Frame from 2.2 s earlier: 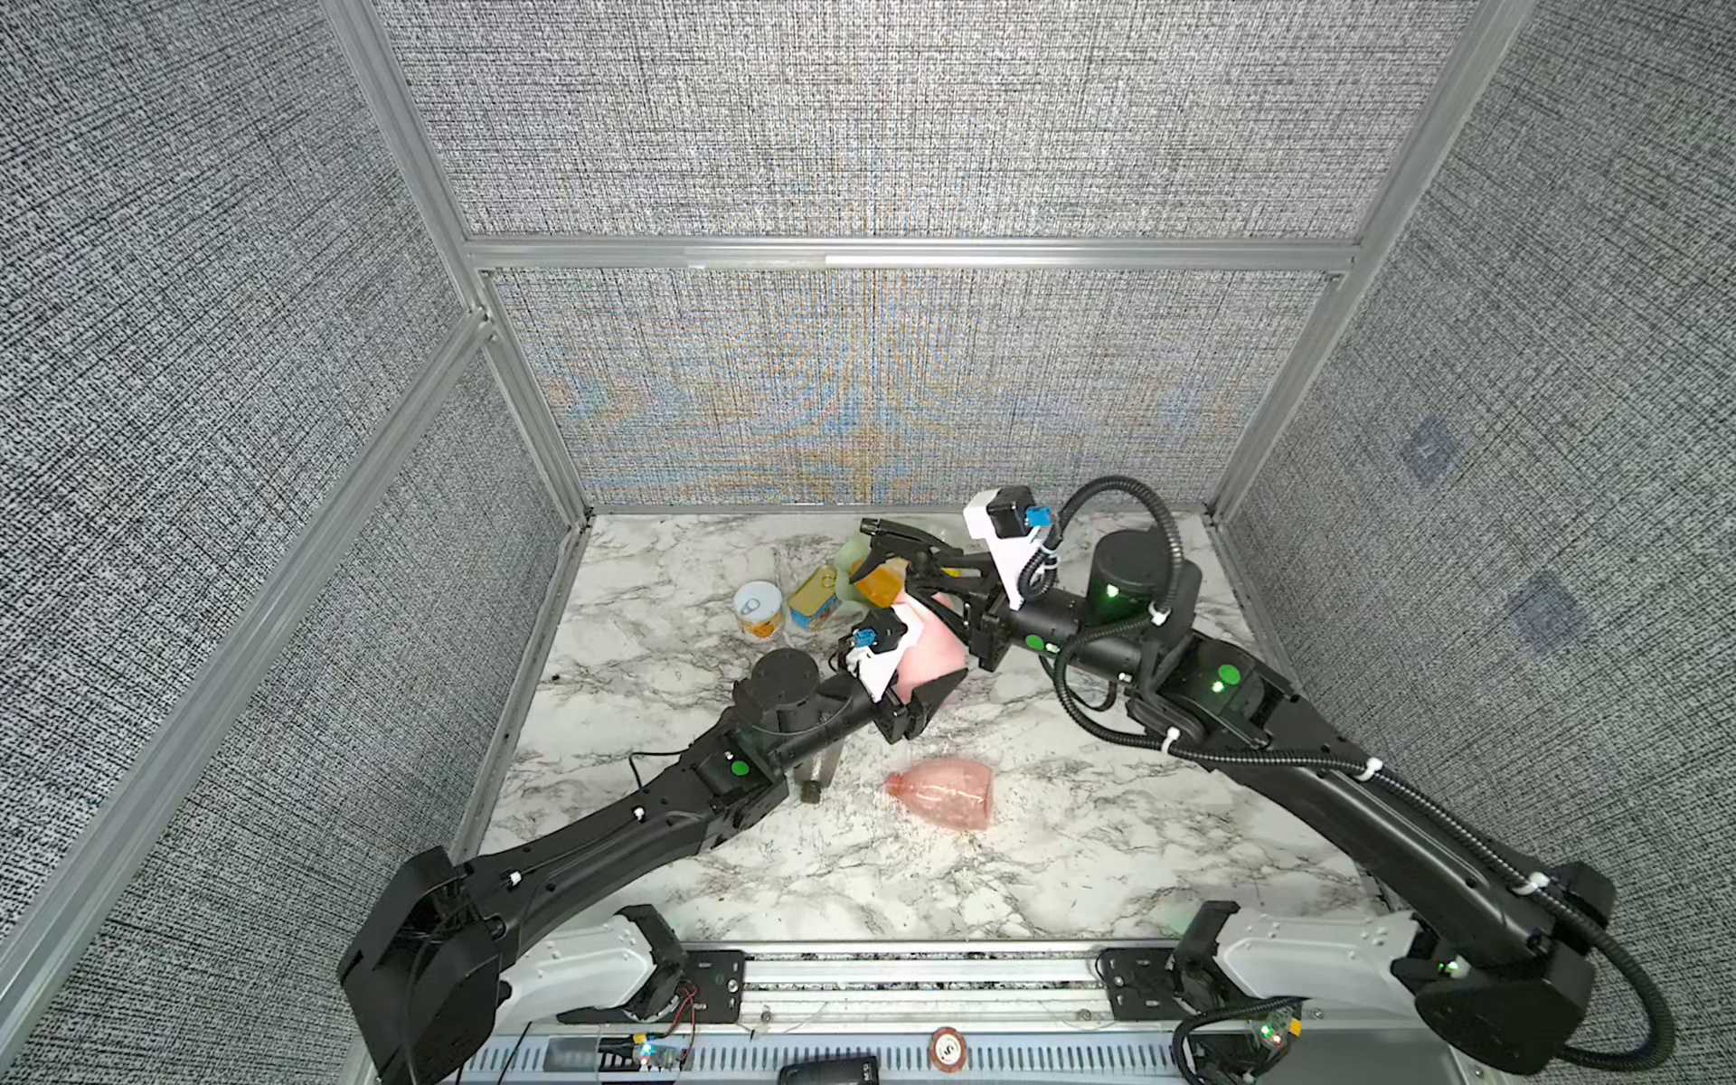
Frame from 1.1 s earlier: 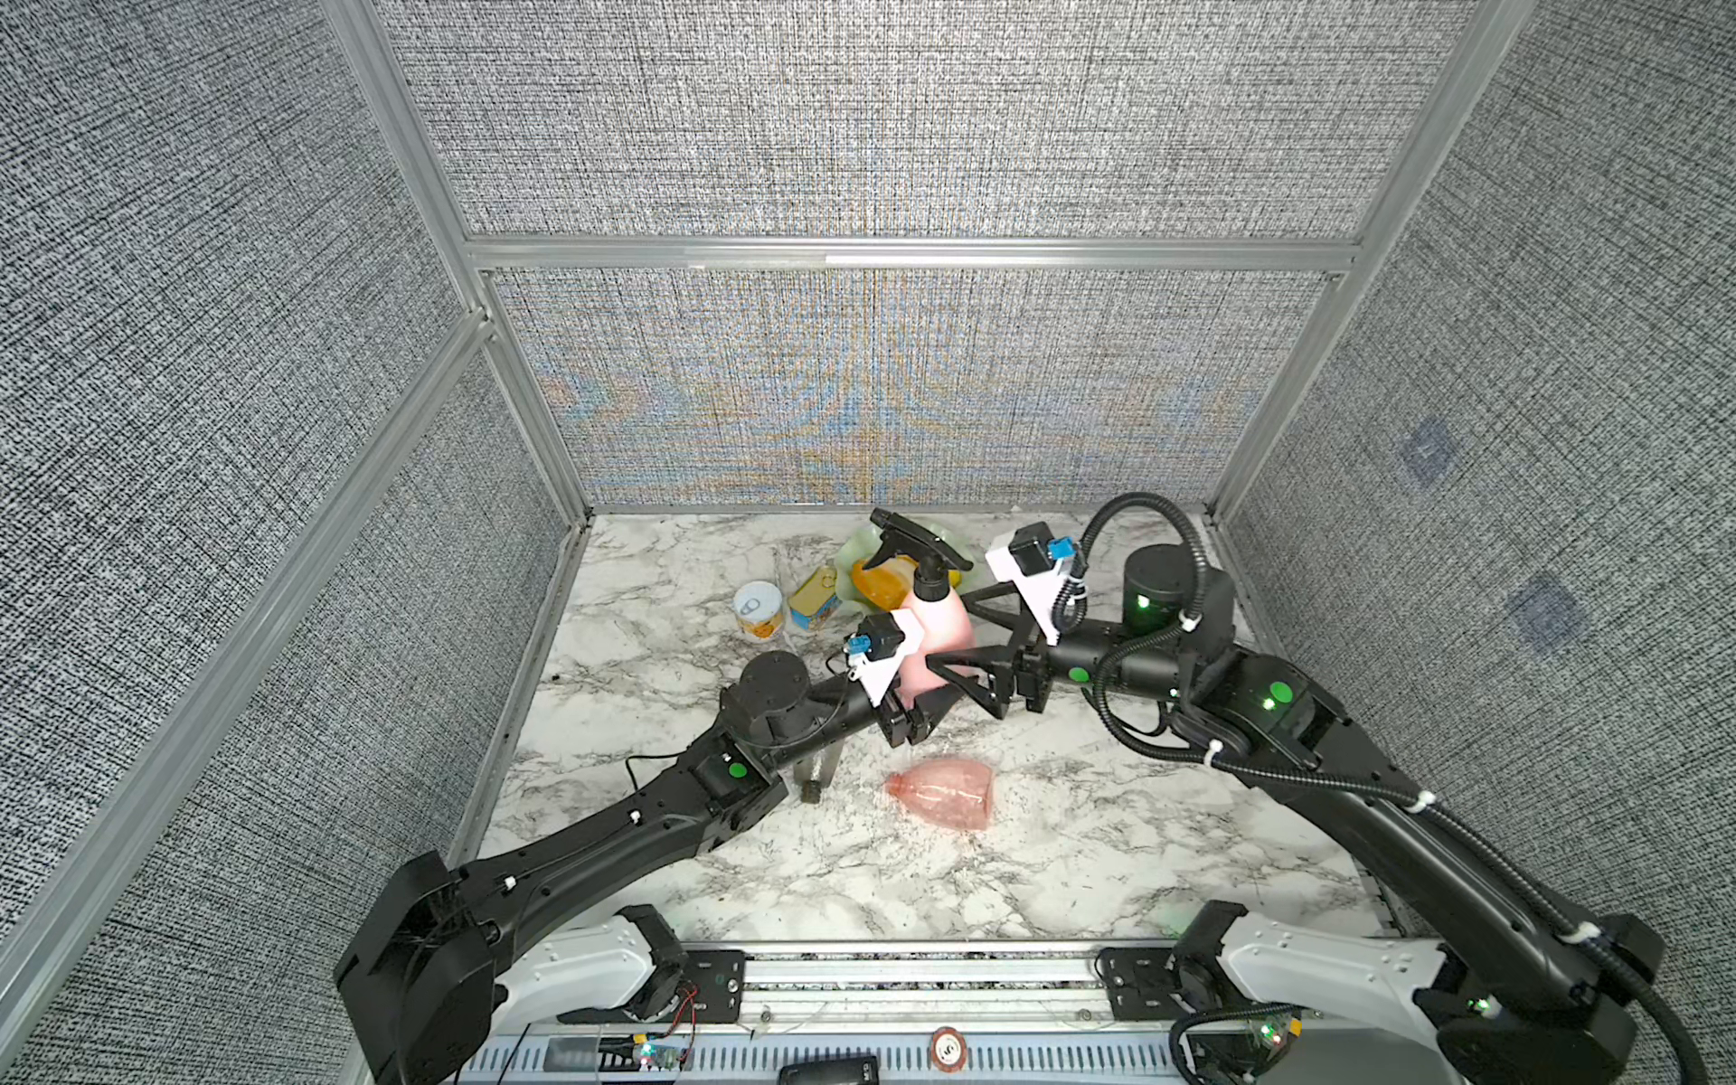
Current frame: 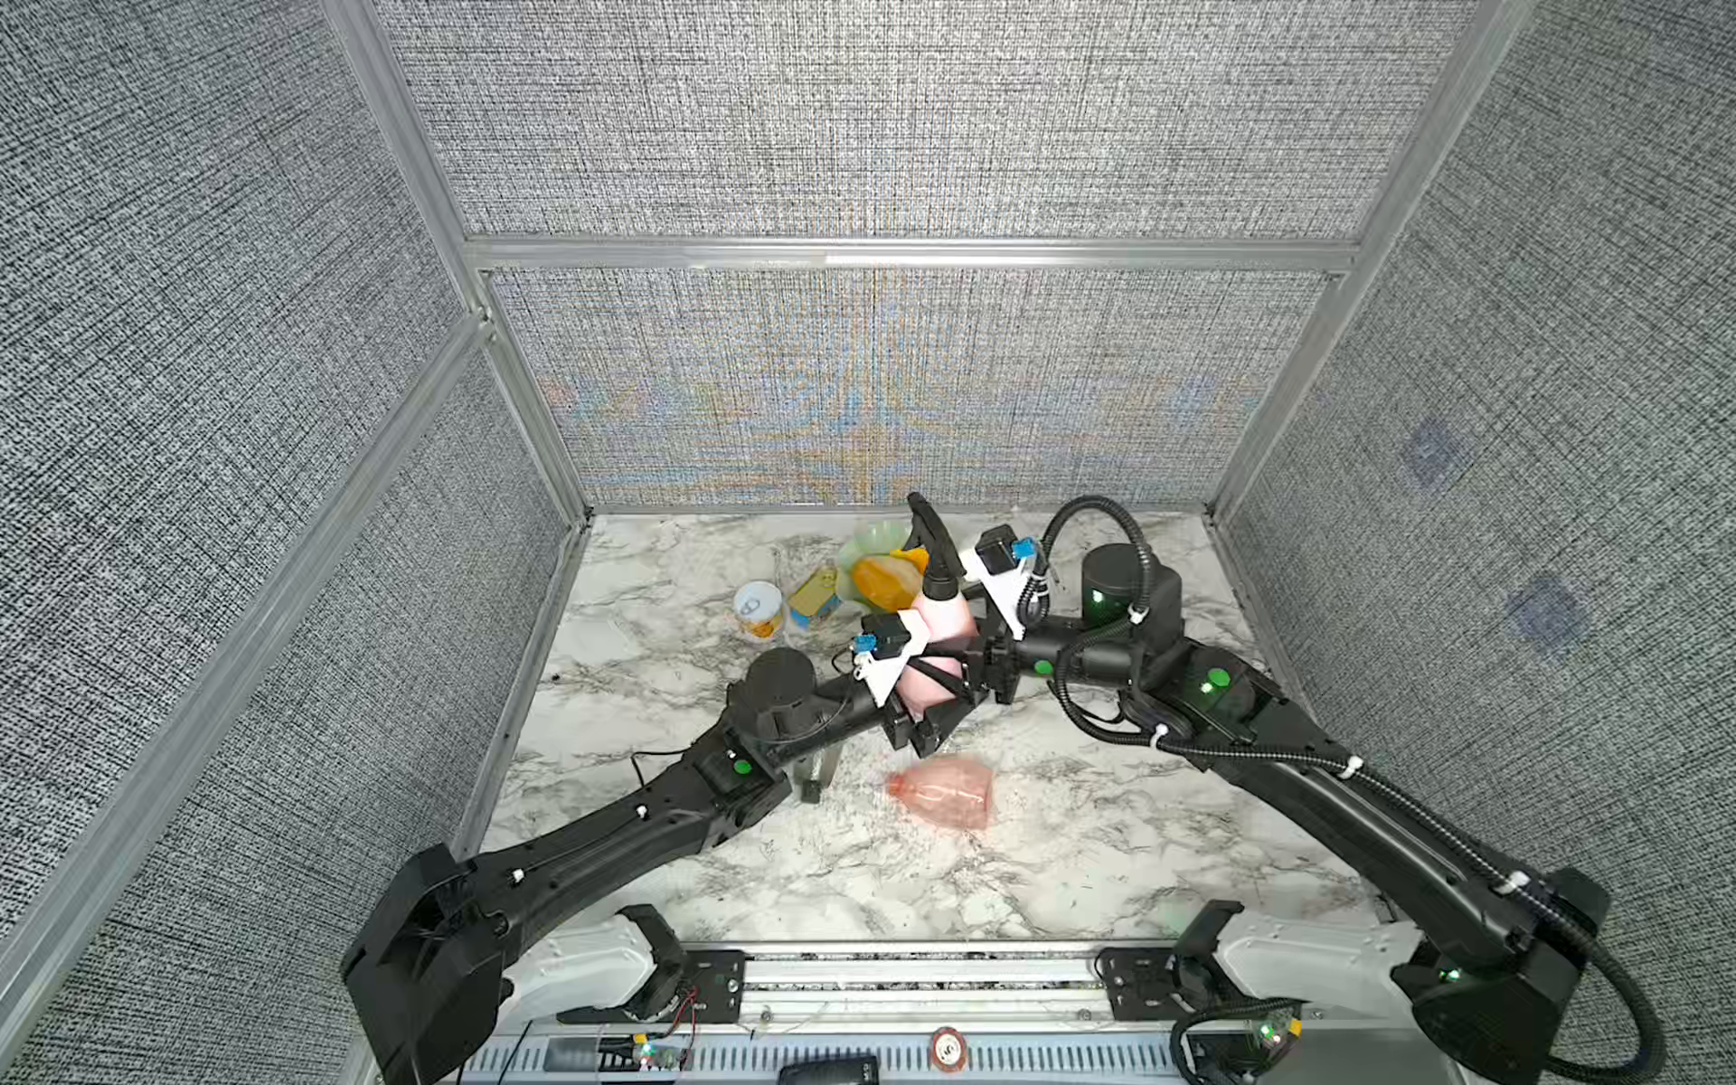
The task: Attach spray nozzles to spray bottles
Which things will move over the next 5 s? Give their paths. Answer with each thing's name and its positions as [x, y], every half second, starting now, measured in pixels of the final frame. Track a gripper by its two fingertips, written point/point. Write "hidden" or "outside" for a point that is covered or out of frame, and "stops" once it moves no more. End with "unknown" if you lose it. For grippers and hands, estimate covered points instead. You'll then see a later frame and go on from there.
opaque pink spray bottle with black nozzle: [936, 621] [962, 573] [1004, 576] [1044, 627] [1049, 654] [1038, 655] stops
robot's left gripper: [942, 621]/[986, 692] [908, 602]/[968, 666] [861, 582]/[934, 631] [852, 581]/[927, 627] [847, 582]/[922, 624] [847, 583]/[922, 625] [847, 583]/[922, 625] [847, 583]/[922, 625] [836, 578]/[913, 618] [749, 570]/[837, 571] [668, 564]/[752, 539]
robot's right gripper: [904, 652]/[927, 609] [927, 566]/[963, 532] [978, 583]/[1025, 567] [1024, 627]/[1073, 629] [1024, 656]/[1071, 661] [1009, 642]/[1061, 650] [1004, 644]/[1060, 651] [1007, 641]/[1070, 649] [1040, 652]/[1109, 659] [961, 657]/[1025, 633] [916, 793]/[954, 729]

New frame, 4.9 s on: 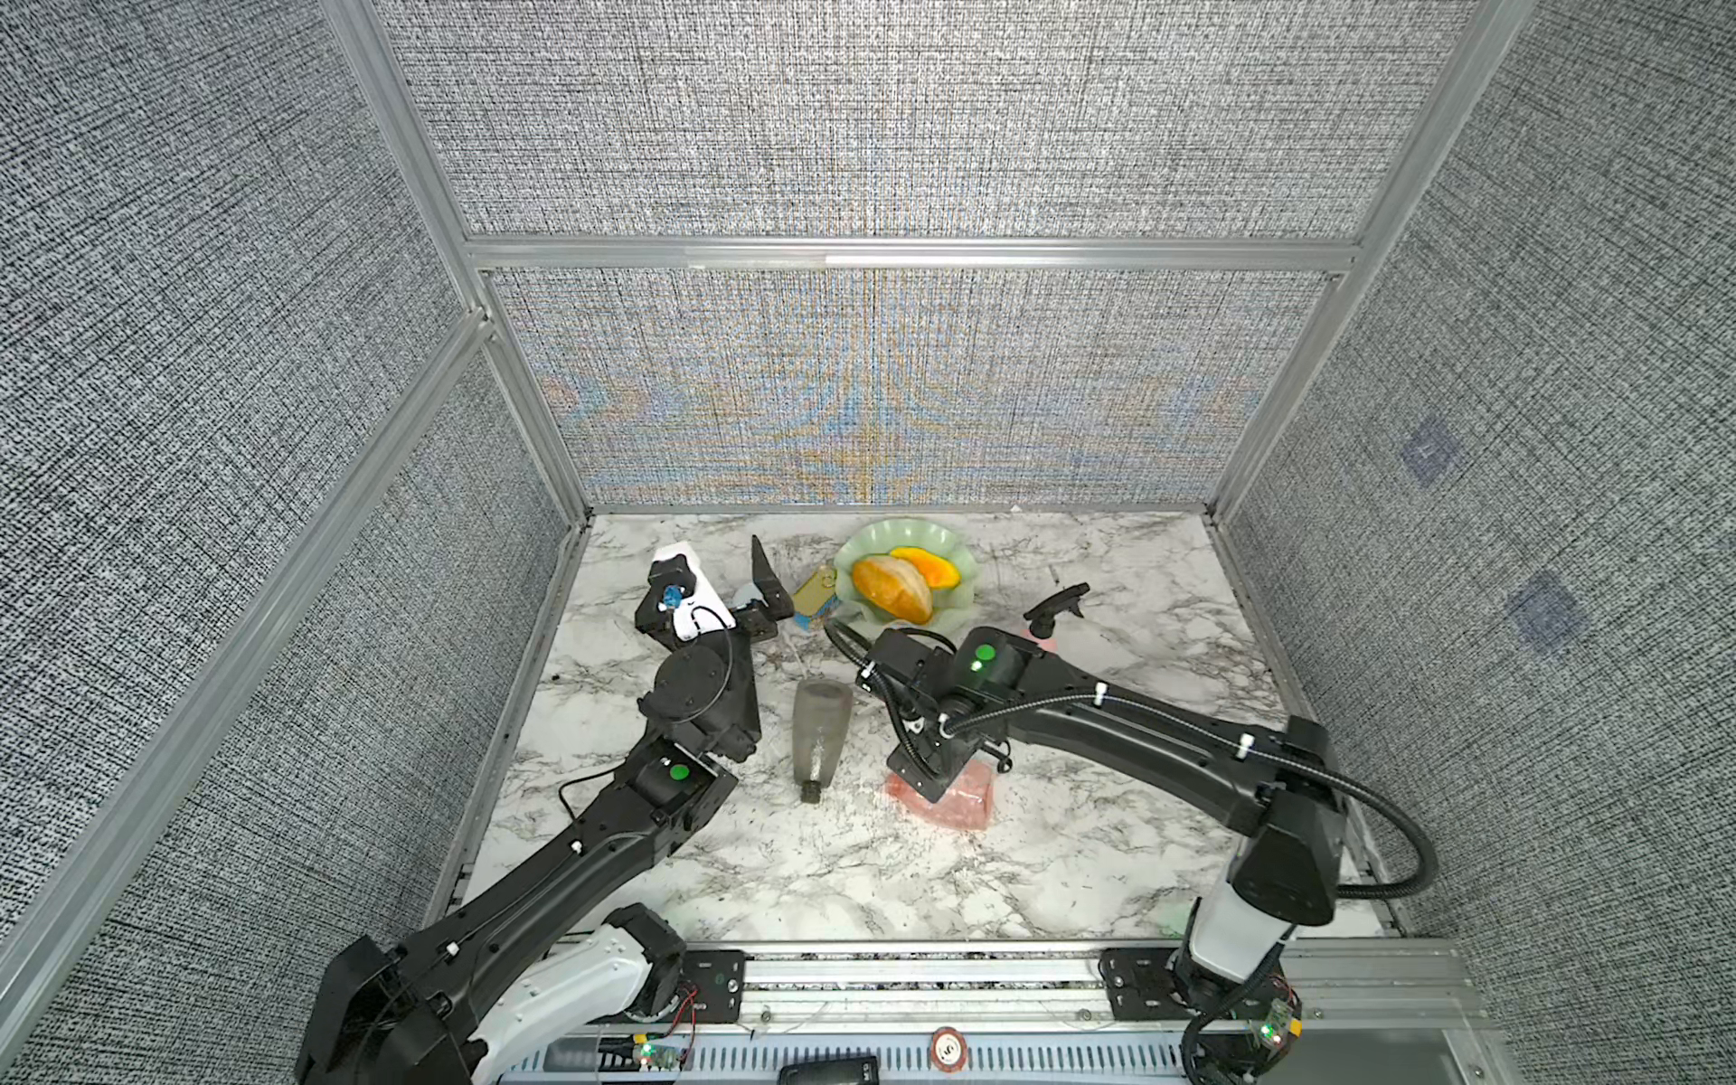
translucent pink bottle: [944, 792] [944, 792] [950, 794] [951, 772] [949, 683] [953, 604] [933, 605] [918, 616] [913, 616] [907, 614] [898, 605]
robot's left gripper: [670, 564]/[755, 540] [664, 561]/[749, 537] [662, 560]/[747, 537] [670, 559]/[754, 538] [722, 555]/[804, 557] [858, 569]/[918, 626] [911, 595]/[955, 661] [919, 599]/[960, 662] [923, 605]/[963, 667] [912, 604]/[949, 656] [902, 593]/[941, 642]
robot's right gripper: [920, 774]/[962, 715] [908, 812]/[936, 749] [920, 821]/[947, 768] [911, 788]/[937, 746] [901, 666]/[936, 634] [930, 565]/[969, 541] [904, 580]/[938, 556] [901, 591]/[934, 564] [900, 583]/[930, 554] [894, 587]/[924, 559] [887, 594]/[928, 551]

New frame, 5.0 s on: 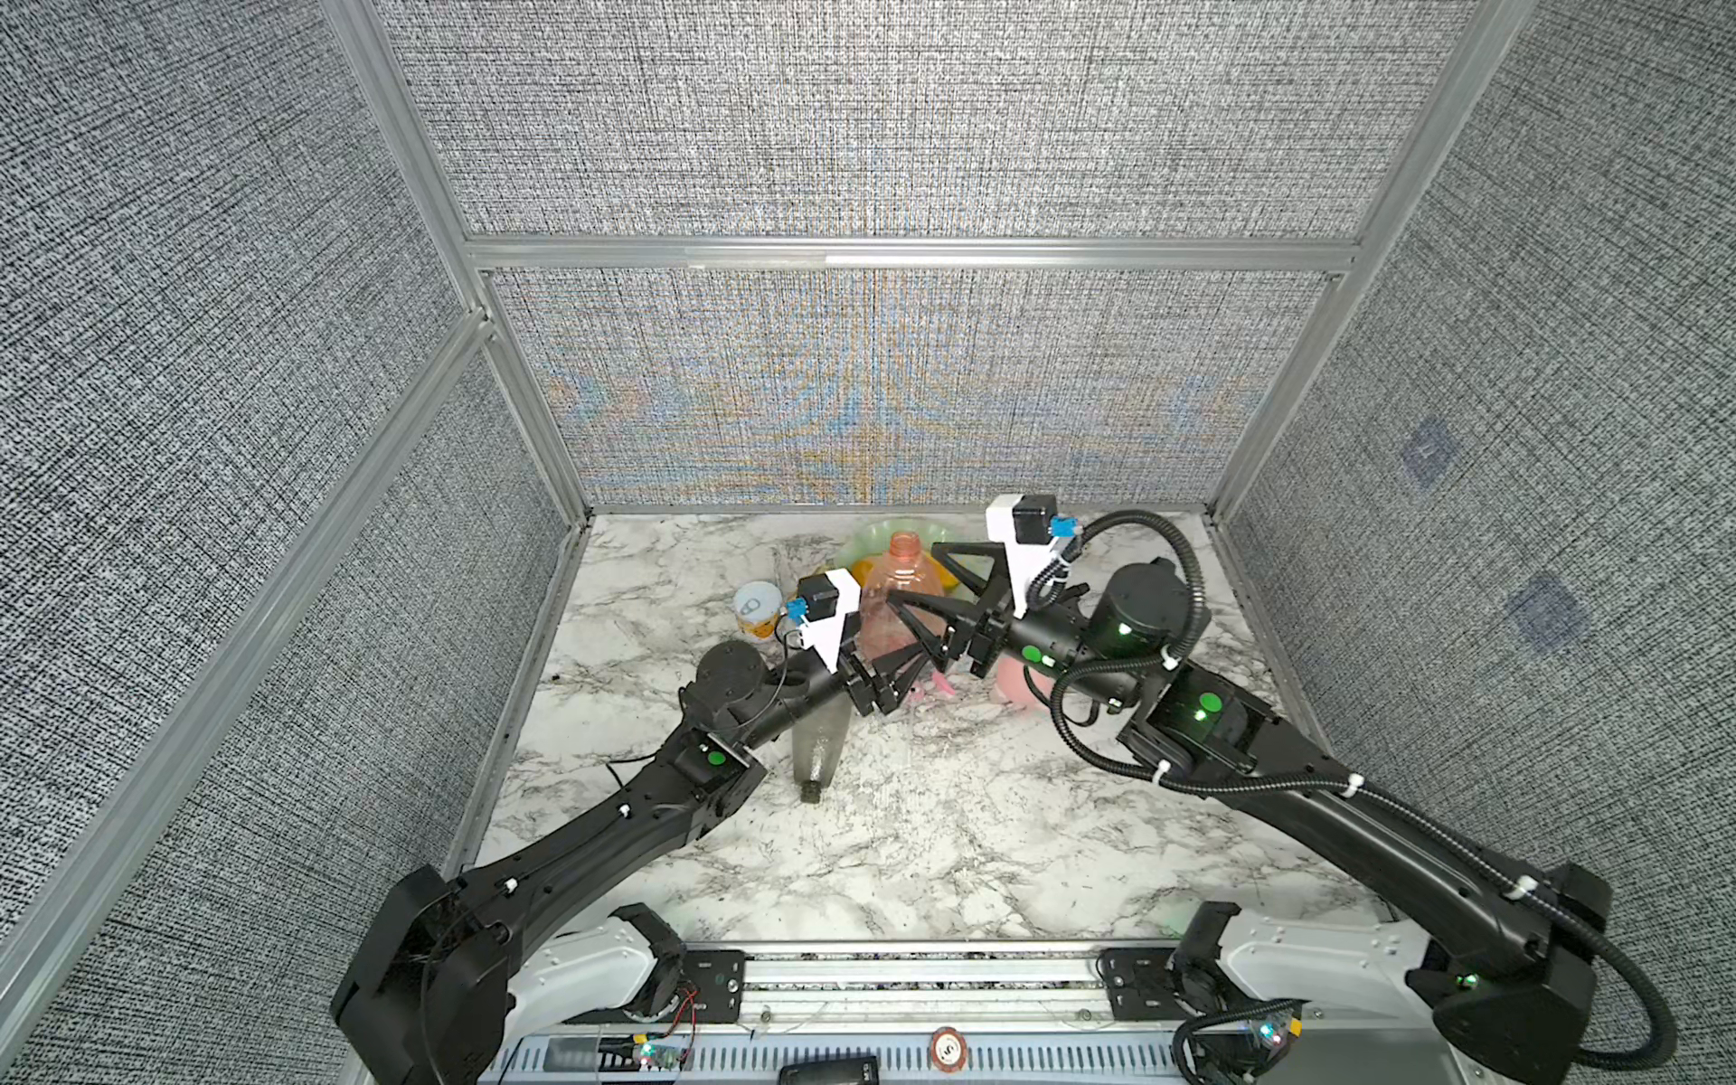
translucent pink bottle: [898, 605] [832, 586] [817, 583] [826, 584] [831, 586] [836, 587] [836, 589] [838, 589] [842, 591] [844, 597] [849, 604]
grey and pink spray nozzle: [925, 684] [925, 684] hidden hidden [922, 699] [937, 726] [938, 711] hidden [939, 703] [946, 644] [956, 576]
robot's left gripper: [896, 591]/[937, 637] [815, 561]/[875, 602] [800, 557]/[864, 598] [812, 560]/[873, 602] [814, 560]/[875, 602] [820, 563]/[880, 606] [819, 562]/[879, 606] [824, 564]/[883, 607] [825, 564]/[884, 608] [825, 566]/[884, 609] [836, 577]/[893, 624]
robot's right gripper: [890, 591]/[932, 549] [937, 607]/[962, 603] [895, 710]/[932, 704] [905, 733]/[920, 731] [928, 747]/[932, 746] [942, 789]/[972, 779] [919, 756]/[946, 742] [921, 763]/[947, 748] [921, 749]/[938, 739] [908, 693]/[925, 686] [928, 567]/[947, 557]

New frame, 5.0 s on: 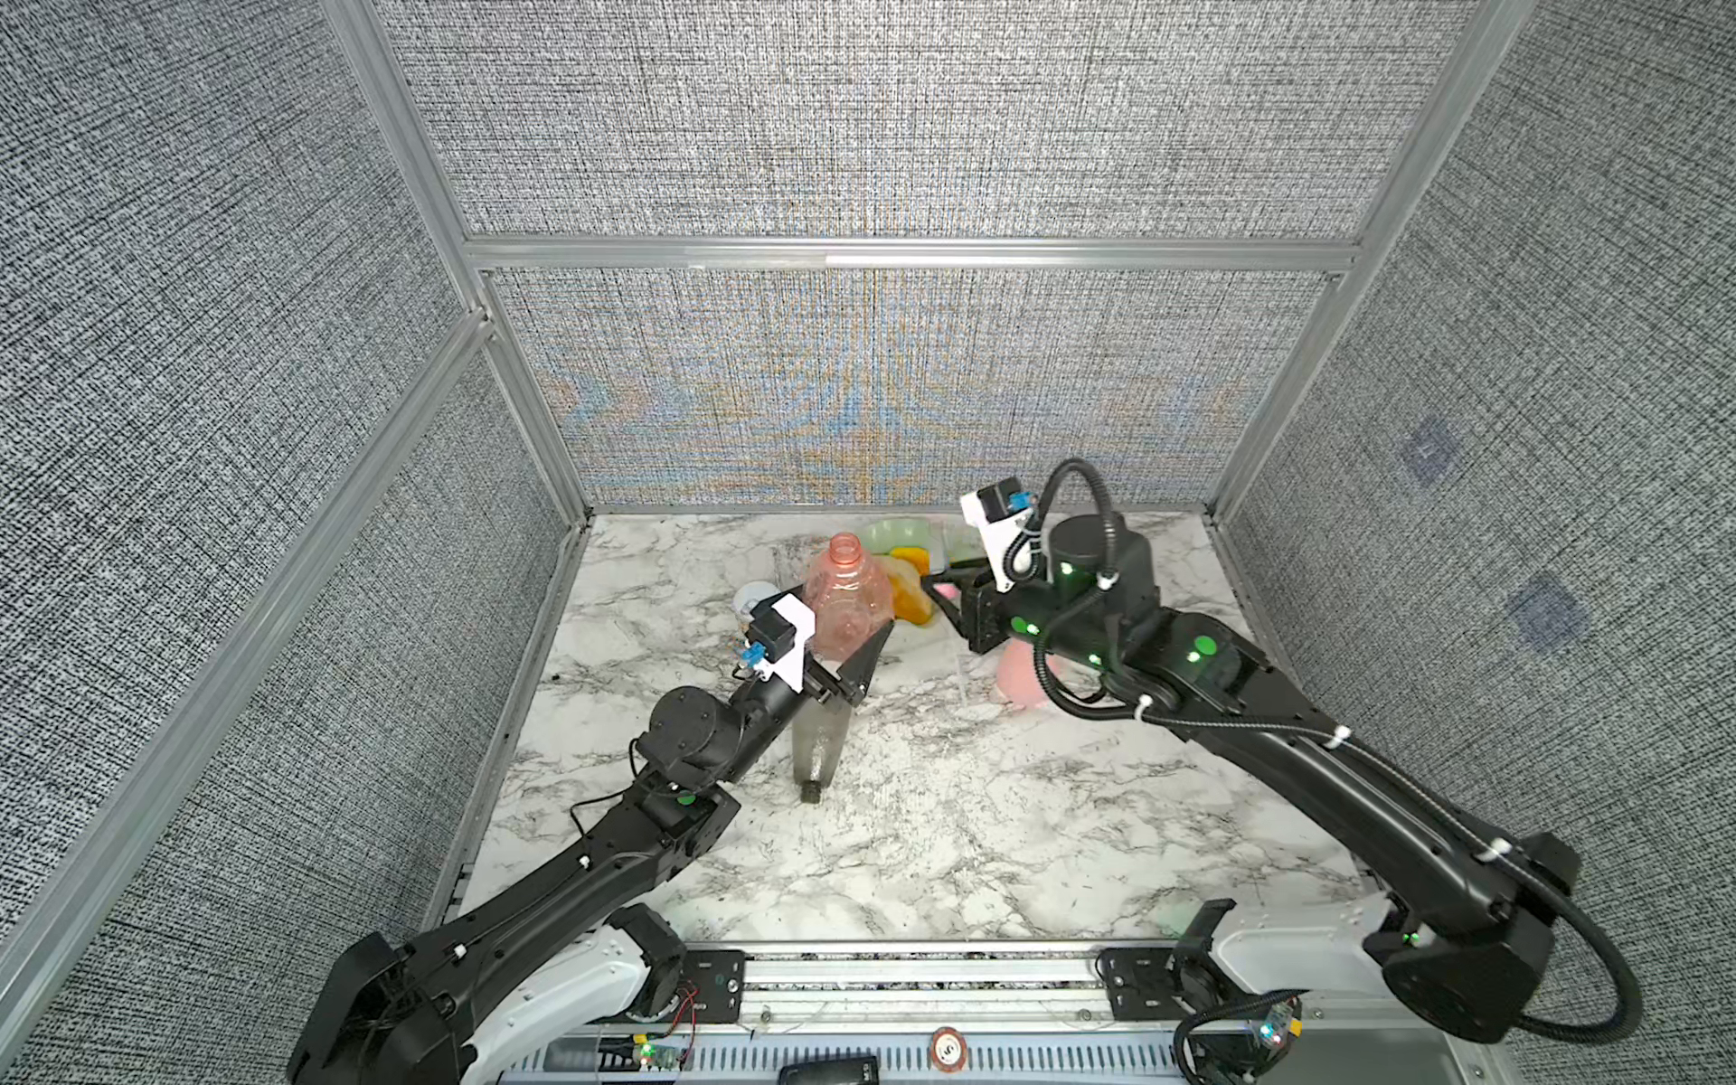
translucent pink bottle: [846, 602] [882, 626] [893, 633] [895, 634] [895, 632] [894, 634] [892, 635] [882, 631] stops
grey and pink spray nozzle: [952, 589] [984, 444] [958, 416] [931, 446] [913, 500] [911, 521] [909, 542] [899, 539] [884, 532] [863, 521] [879, 524]
robot's left gripper: [833, 575]/[890, 621] [875, 601]/[925, 655] [884, 606]/[931, 660] [886, 607]/[933, 661] [884, 606]/[931, 658] [883, 606]/[930, 658] [885, 611]/[932, 663] [870, 609]/[921, 654] [857, 605]/[911, 647] [847, 587]/[904, 630] [861, 592]/[915, 638]
robot's right gripper: [925, 576]/[943, 567] [971, 450]/[990, 434] [930, 451]/[948, 430] [906, 468]/[925, 447] [884, 536]/[899, 517] [879, 559]/[893, 541] [886, 575]/[900, 557] [870, 566]/[891, 555] [864, 564]/[893, 557] [846, 584]/[890, 563] [914, 619]/[958, 584]

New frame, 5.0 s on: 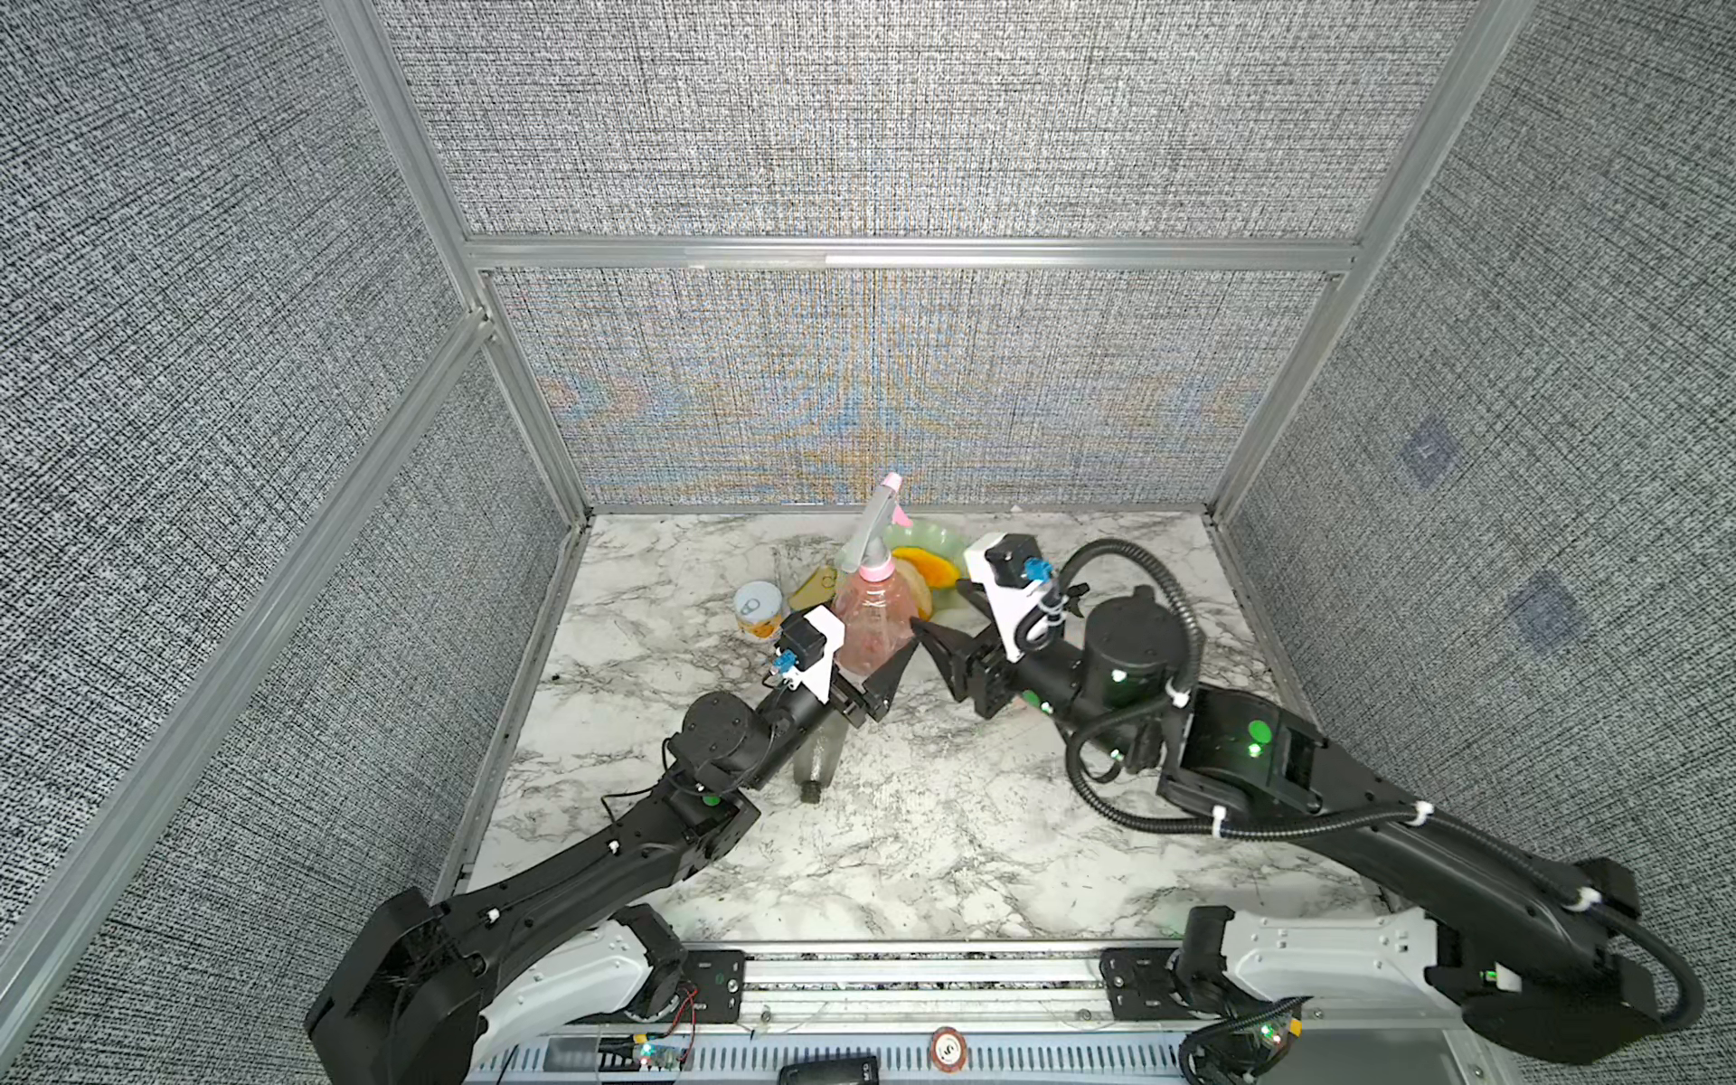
translucent pink bottle: [873, 621] [903, 636] [923, 650] [930, 656] [930, 656] [926, 655] [919, 649] [907, 641] [889, 634] stops
grey and pink spray nozzle: [879, 524] [916, 537] [947, 550] [959, 557] [963, 563] [961, 566] [952, 563] [939, 561] [918, 563] stops
robot's left gripper: [861, 592]/[915, 638] [900, 606]/[944, 663] [929, 624]/[963, 685] [931, 627]/[964, 689] [928, 625]/[962, 686] [922, 631]/[957, 689] [914, 625]/[952, 679] [899, 617]/[942, 667] [876, 606]/[926, 649] [867, 602]/[919, 643] [865, 590]/[919, 634]
robot's right gripper: [914, 619]/[958, 584] [969, 599]/[995, 527] [950, 594]/[952, 525] [937, 593]/[937, 556] [936, 589]/[935, 575] [929, 596]/[930, 579] [915, 586]/[917, 570] [901, 580]/[911, 565] [877, 565]/[895, 554] [875, 558]/[896, 551] [877, 565]/[916, 545]

